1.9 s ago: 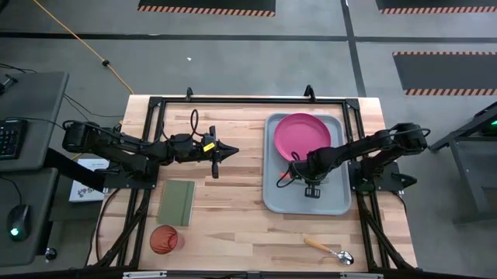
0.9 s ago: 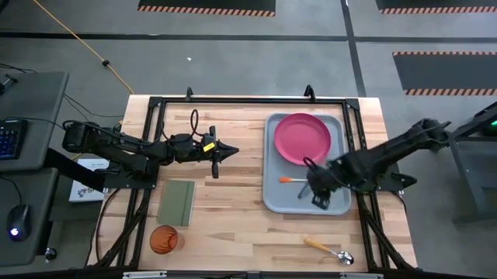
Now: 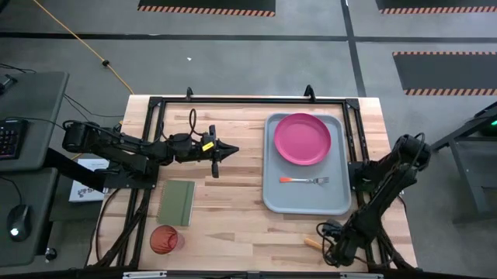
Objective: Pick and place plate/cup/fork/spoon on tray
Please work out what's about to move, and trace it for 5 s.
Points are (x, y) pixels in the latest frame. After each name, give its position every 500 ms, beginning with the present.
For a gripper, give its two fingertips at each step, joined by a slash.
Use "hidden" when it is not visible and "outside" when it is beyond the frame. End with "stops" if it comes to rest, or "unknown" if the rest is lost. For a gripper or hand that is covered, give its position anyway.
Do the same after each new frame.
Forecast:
spoon with yellow handle: (329, 251) (329, 251) (335, 250) (314, 244) (270, 208) (262, 179) (284, 177) (312, 188) (308, 190) (305, 192) (304, 191)
robot's left gripper: (239, 149)/(239, 149) (239, 149)/(239, 149) (239, 149)/(239, 149) (239, 149)/(239, 149) (236, 174)/(236, 174) (239, 169)/(238, 175) (234, 156)/(236, 167) stops
robot's right gripper: (337, 255)/(344, 247) (335, 257)/(341, 248) (336, 250)/(338, 246) (316, 249)/(316, 249) (261, 213)/(261, 212) (249, 184)/(249, 184) (281, 178)/(281, 178) (318, 188)/(318, 188) (312, 191)/(312, 191) (310, 193)/(310, 193) (309, 194)/(310, 193)

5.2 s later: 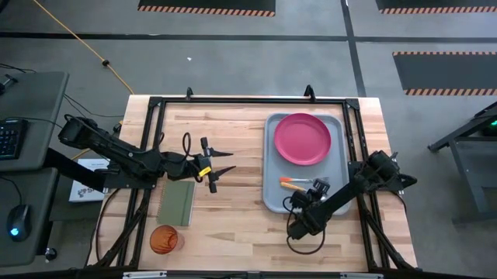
translucent orange cup: (166, 239) (166, 239) (166, 239) (166, 239) (166, 239) (166, 239) (166, 239) (166, 239) (167, 239) (168, 239) (206, 202)
green notebook: (176, 202) (176, 202) (176, 202) (176, 202) (176, 202) (176, 202) (176, 202) (176, 202) (176, 202) (176, 202) (179, 190)
robot's left gripper: (233, 155)/(236, 166) (233, 155)/(236, 166) (234, 155)/(236, 166) (233, 155)/(236, 166) (233, 155)/(236, 166) (229, 152)/(232, 163) (213, 181)/(211, 192) (185, 221)/(179, 232) (175, 222)/(169, 232) (178, 224)/(173, 233) (212, 185)/(211, 185)
robot's right gripper: (308, 194)/(309, 192) (308, 196)/(309, 193) (288, 187)/(288, 187) (287, 184)/(287, 184) (287, 187)/(287, 187) (285, 183)/(285, 183) (287, 170)/(287, 170) (287, 169)/(287, 169) (287, 169)/(287, 169) (287, 168)/(287, 168) (278, 170)/(278, 169)

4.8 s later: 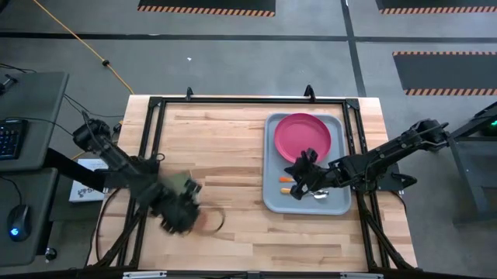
translucent orange cup: (191, 219) (228, 175) (236, 164) (241, 166) (245, 166) (246, 166) (246, 166) (246, 166) (246, 166) (248, 166) (263, 158)
green notebook: (177, 195) (182, 182) stops
robot's left gripper: (194, 208)/(194, 208) (224, 161)/(224, 161) (233, 153)/(233, 153) (240, 156)/(240, 156) (245, 155)/(244, 158) (248, 144)/(247, 153) (237, 129)/(236, 140) (219, 138)/(218, 149) stops
robot's right gripper: (285, 170)/(285, 170) (276, 170)/(279, 163) (276, 173)/(281, 162) (277, 173)/(282, 162) (277, 173)/(282, 162) (277, 172)/(282, 161) (266, 153)/(272, 144) (250, 157)/(256, 148) (251, 157)/(259, 149) (249, 163)/(256, 155) (265, 155)/(266, 154)

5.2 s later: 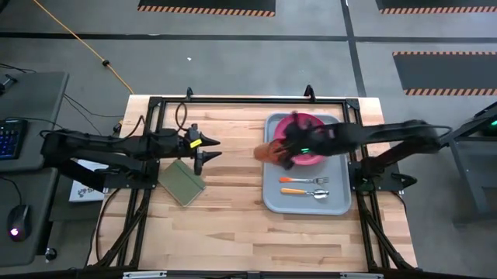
translucent orange cup: (271, 153) (317, 127) (333, 117) (331, 121) stops
pink plate: (302, 139) (302, 139) (302, 139) (299, 140) (294, 143) stops
robot's left gripper: (220, 143)/(222, 152) (231, 146)/(232, 155) (233, 152)/(233, 161) (234, 150)/(234, 159) (234, 150)/(234, 159) (234, 150)/(234, 159) (234, 150)/(234, 159) (233, 151)/(234, 160) (234, 152)/(234, 161) (234, 151)/(234, 161) (222, 146)/(222, 152)
robot's right gripper: (280, 143)/(280, 143) (344, 113)/(344, 113) (341, 111)/(341, 111) (338, 116)/(338, 116) (338, 121)/(338, 121) (338, 121)/(338, 121) (337, 118)/(344, 117) (330, 102)/(340, 100) (303, 132)/(304, 126) (306, 139)/(307, 138) (309, 141)/(309, 141)

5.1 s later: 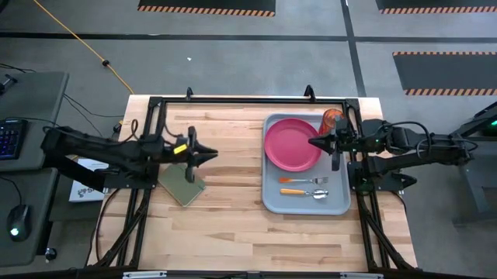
robot's left gripper: (219, 151)/(219, 154) (202, 151)/(202, 152) (199, 156)/(199, 156) (199, 155)/(199, 155) (199, 155)/(199, 155) (199, 155)/(199, 155) (199, 155)/(199, 155) (198, 154)/(198, 154) stops
robot's right gripper: (309, 141)/(309, 141) (309, 142)/(309, 142) (311, 142)/(311, 142) (324, 146)/(324, 146) (319, 152)/(319, 152) (313, 155)/(313, 155) (311, 160)/(311, 160) stops

